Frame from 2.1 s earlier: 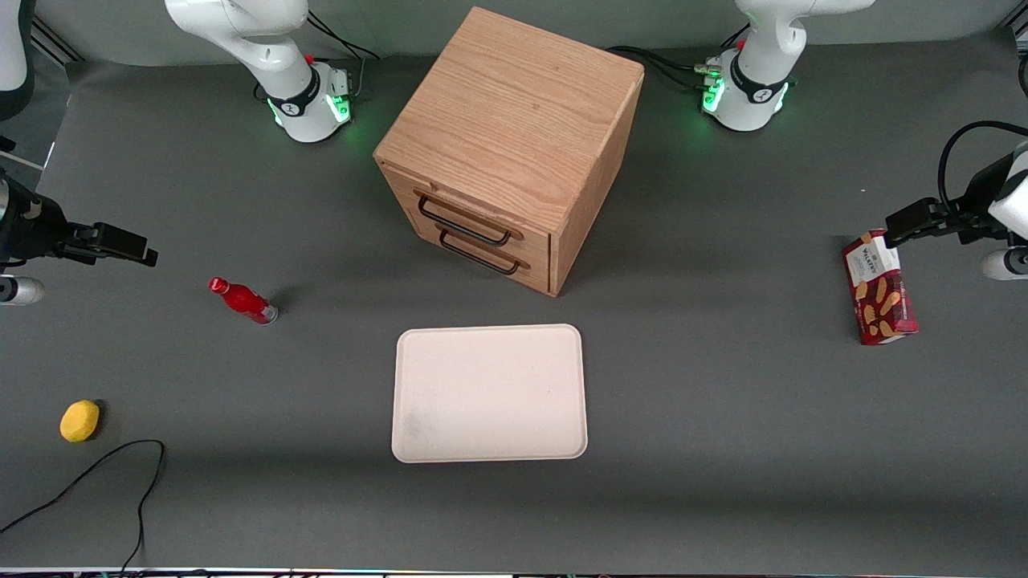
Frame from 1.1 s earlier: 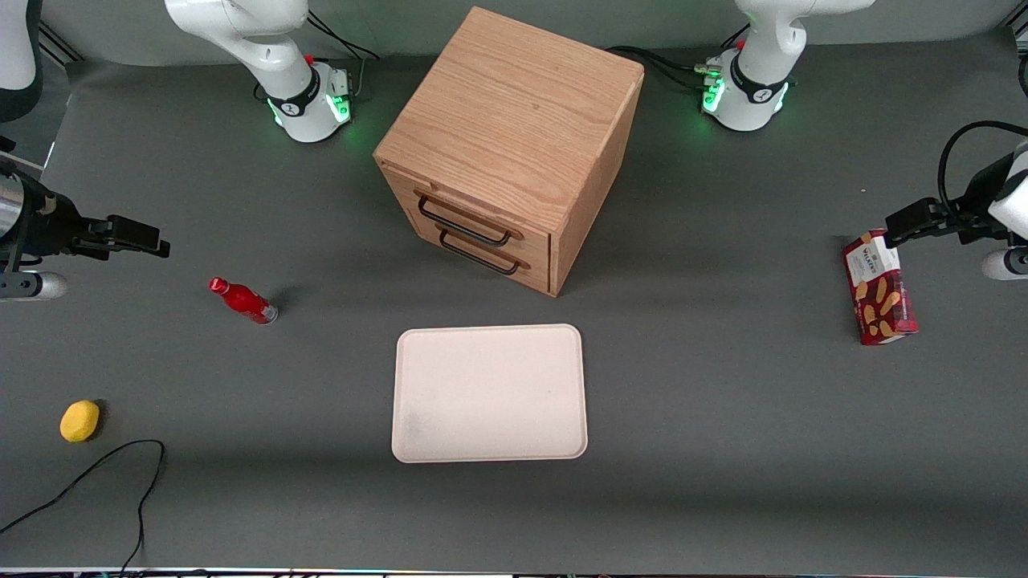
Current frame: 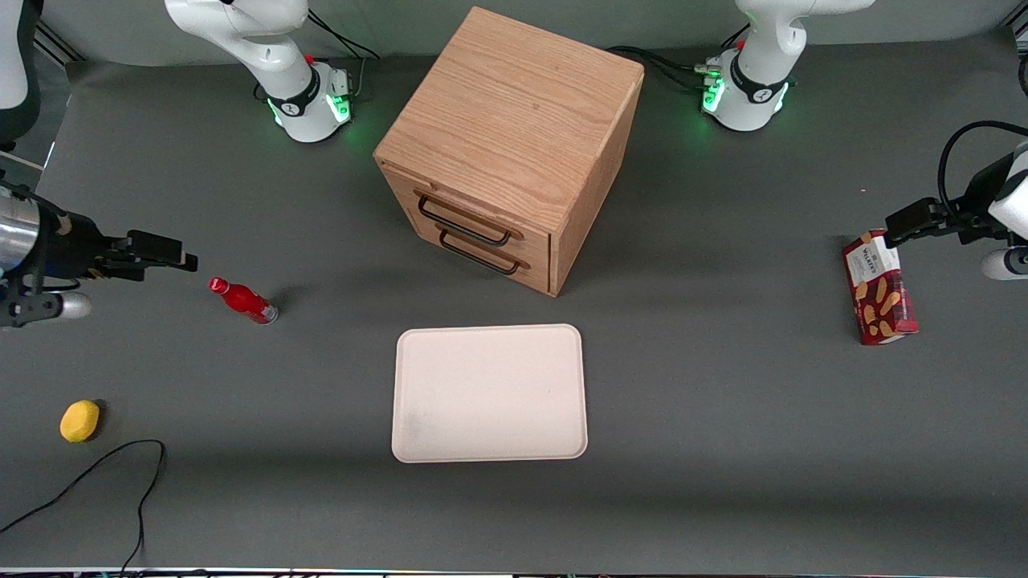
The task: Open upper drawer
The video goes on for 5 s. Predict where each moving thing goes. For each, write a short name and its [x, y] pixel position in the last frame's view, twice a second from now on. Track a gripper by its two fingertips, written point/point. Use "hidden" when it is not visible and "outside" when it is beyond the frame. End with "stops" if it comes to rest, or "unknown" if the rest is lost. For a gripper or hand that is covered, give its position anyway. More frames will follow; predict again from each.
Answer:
wooden upper drawer with black handle: [496, 151] [496, 151] [496, 151] [496, 151] [496, 151] [496, 151] [496, 151] [496, 151] [490, 164] [486, 171] [482, 180]
gripper: [145, 274]/[194, 265] [235, 279]/[279, 244] [338, 285]/[365, 237] [402, 274]/[423, 224] [428, 263]/[447, 214] [437, 258]/[456, 211] [440, 264]/[460, 219] [440, 270]/[460, 225] [430, 282]/[452, 238] [426, 289]/[449, 245] [424, 299]/[447, 255]

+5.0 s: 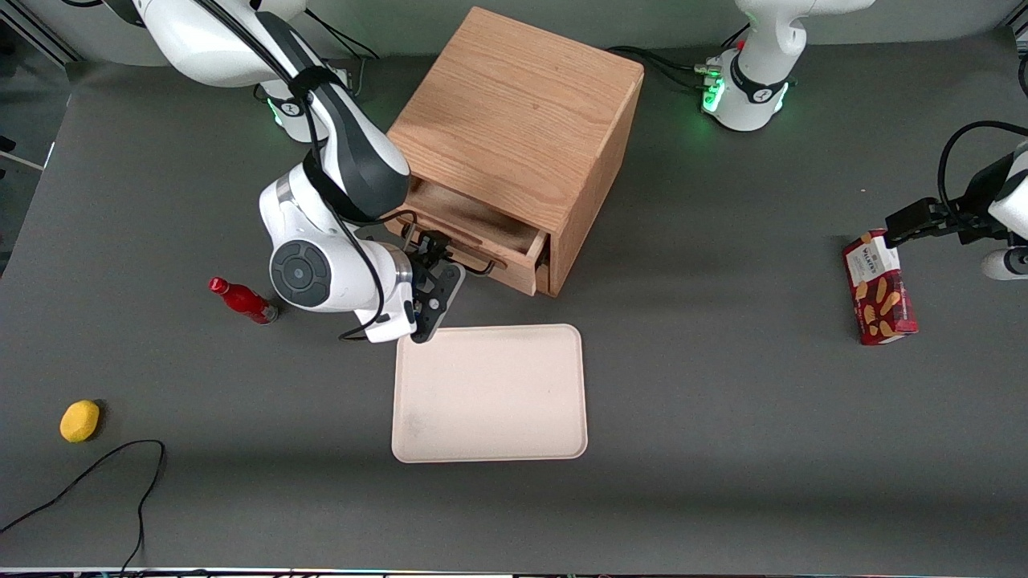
wooden upper drawer with black handle: [482, 180] [476, 191] [470, 202] [465, 212] [460, 221] [455, 229] [449, 241] [443, 250] [435, 266] [431, 275] [429, 279]
gripper: [424, 298]/[447, 254] [418, 311]/[441, 267] [411, 326]/[435, 283] [401, 335]/[426, 292] [397, 342]/[423, 298] [387, 353]/[414, 309] [375, 367]/[402, 323] [371, 376]/[399, 333] [359, 394]/[390, 351] [350, 400]/[382, 358] [345, 406]/[378, 364]

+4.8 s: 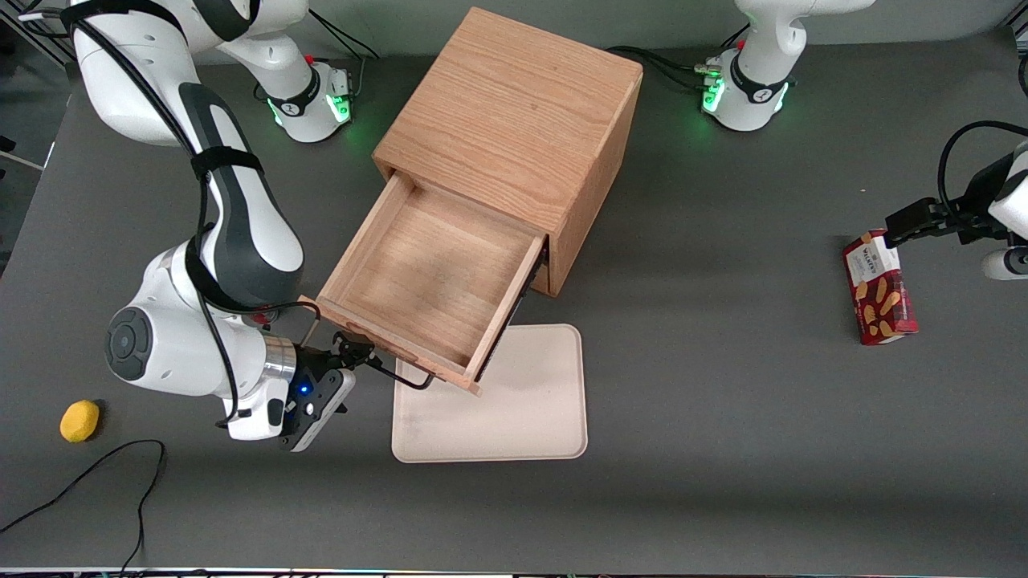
gripper: [345, 406]/[377, 364] [344, 408]/[377, 365] [329, 412]/[363, 368] [273, 382]/[310, 336] [215, 308]/[256, 268] [155, 234]/[206, 205] [100, 228]/[153, 213] [98, 224]/[152, 218] [100, 225]/[153, 222] [117, 246]/[172, 243] [128, 251]/[187, 249]

